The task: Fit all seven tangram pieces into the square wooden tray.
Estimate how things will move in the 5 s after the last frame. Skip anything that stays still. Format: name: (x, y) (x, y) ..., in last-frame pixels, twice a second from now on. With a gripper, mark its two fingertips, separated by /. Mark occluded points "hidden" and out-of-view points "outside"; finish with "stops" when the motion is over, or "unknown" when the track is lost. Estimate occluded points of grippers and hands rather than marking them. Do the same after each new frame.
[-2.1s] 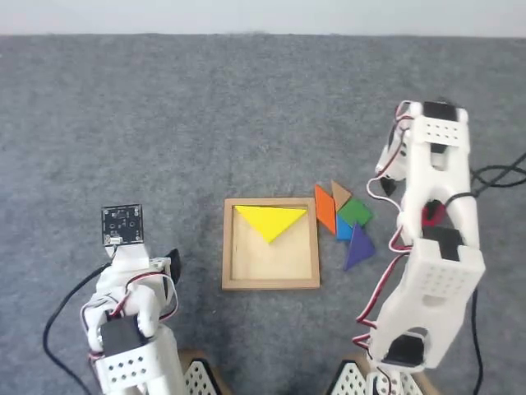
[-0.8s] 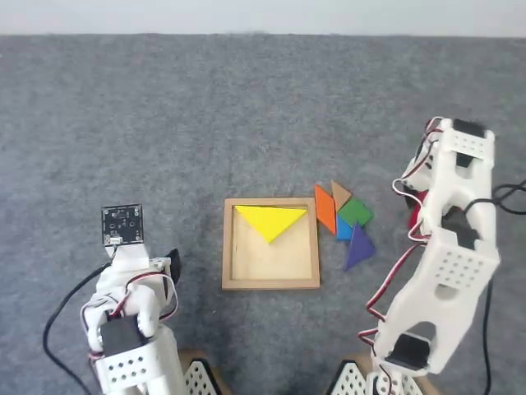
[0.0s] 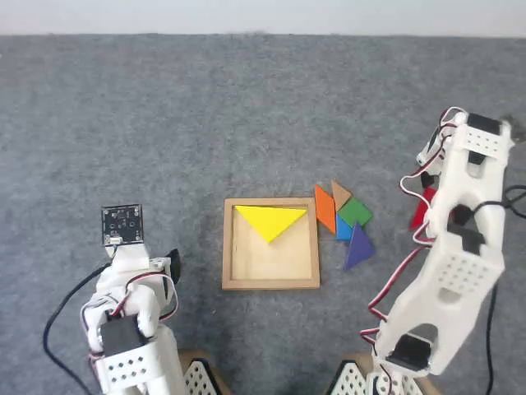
red large triangle: (430, 210) (427, 210) (424, 209) (422, 210) (420, 212) (419, 212) (418, 212) (416, 212) stops
right gripper: (427, 188)/(454, 219) (422, 188)/(448, 216) (417, 189)/(442, 213) (405, 185)/(434, 208) (396, 182)/(429, 204) (402, 190)/(437, 210) (403, 196)/(434, 210) (402, 196)/(430, 210) (402, 191)/(431, 205) (402, 190)/(433, 203) (397, 198)/(429, 209)

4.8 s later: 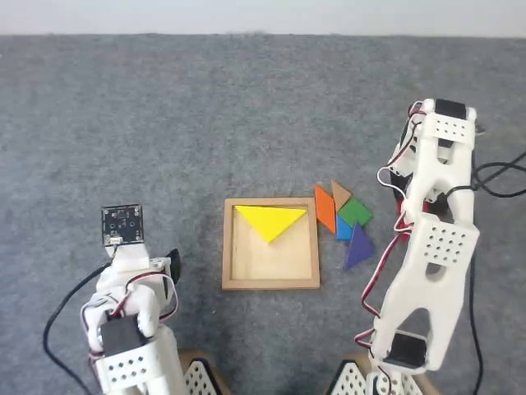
red large triangle: (413, 212) (411, 212) (411, 208) (414, 208) (414, 209) (411, 202) (390, 196) (338, 197) (287, 198) (265, 212) (251, 228)
right gripper: (399, 196)/(431, 209) (394, 201)/(426, 209) (396, 193)/(427, 207) (397, 192)/(429, 207) (397, 195)/(428, 207) (400, 195)/(420, 203) (382, 195)/(395, 200) (331, 198)/(344, 199) (281, 201)/(294, 198) (258, 214)/(271, 211) (244, 229)/(256, 227)

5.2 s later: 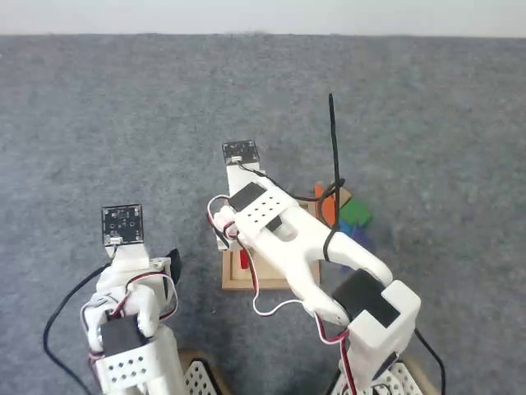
orange parallelogram: (325, 209) (325, 209) (325, 209) hidden hidden (325, 209) (327, 208) (329, 207) (331, 206) (335, 204) (338, 204)
right gripper: (238, 235)/(250, 234) (234, 234)/(259, 230) (235, 227)/(262, 223) (263, 204)/(285, 197) (293, 238)/(305, 230) (269, 234)/(280, 226) (272, 232)/(286, 224) (293, 222)/(312, 213) (313, 211)/(338, 202) (322, 204)/(347, 197) (321, 203)/(346, 197)

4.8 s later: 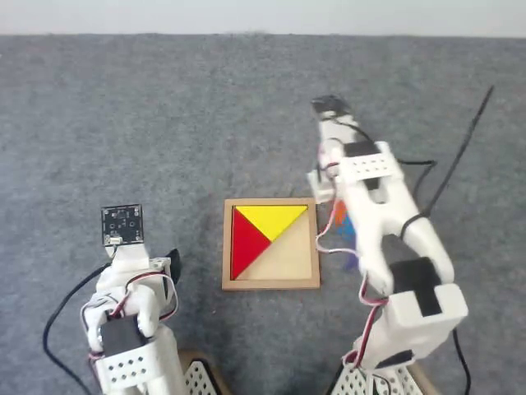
orange parallelogram: (338, 203) (342, 204) (365, 201) (371, 198) hidden hidden hidden (361, 195) (331, 206) (302, 218) (295, 227)
right gripper: (325, 201)/(349, 195) (322, 205)/(348, 199) (350, 201)/(374, 196) (350, 205)/(378, 193) (351, 207)/(377, 190) (353, 204)/(375, 188) (355, 201)/(374, 186) (350, 199)/(367, 188) (319, 208)/(338, 201) (288, 217)/(310, 215) (282, 225)/(304, 223)

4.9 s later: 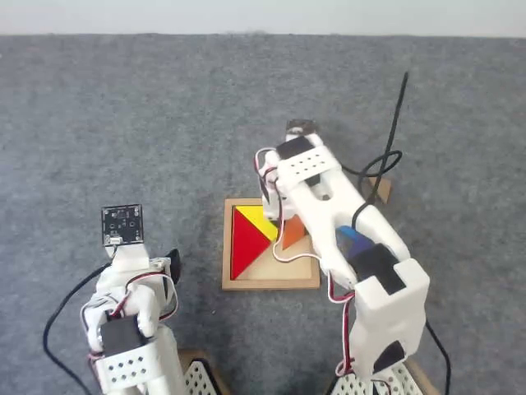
right gripper: (280, 225)/(302, 223) (288, 225)/(312, 222) (296, 221)/(315, 222) (300, 221)/(316, 221) (310, 208)/(327, 209) (339, 192)/(358, 191) (370, 183)/(392, 179) (379, 185)/(401, 179) (370, 188)/(393, 181) (373, 198)/(396, 192) (383, 194)/(407, 190)

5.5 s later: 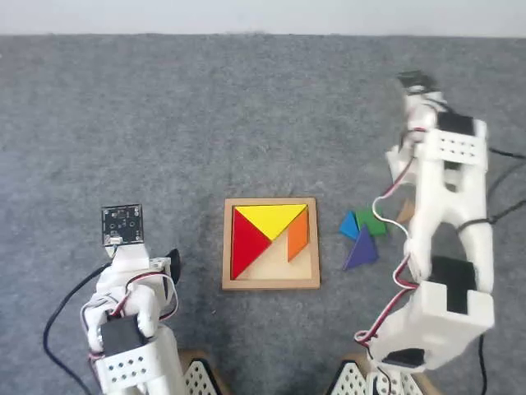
tan small triangle: (407, 213) (407, 215) (408, 215) (408, 215) (405, 215) (408, 216) (395, 218) (389, 219) (388, 217) (393, 212) (384, 206)
green square: (371, 221) (371, 221) (370, 220) (370, 220) (370, 220) (370, 220) (362, 222) (358, 223) stops
blue small triangle: (349, 226) (349, 226) (349, 226) (349, 225) (349, 225) (349, 225) (342, 227) stops
right gripper: (395, 186)/(419, 185) (397, 206)/(421, 214) (405, 206)/(425, 221) (398, 197)/(419, 212) (382, 184)/(408, 197) (404, 209)/(429, 222) (399, 203)/(418, 212) (392, 204)/(409, 211) (384, 210)/(400, 220) (385, 208)/(401, 217) (377, 202)/(393, 209)

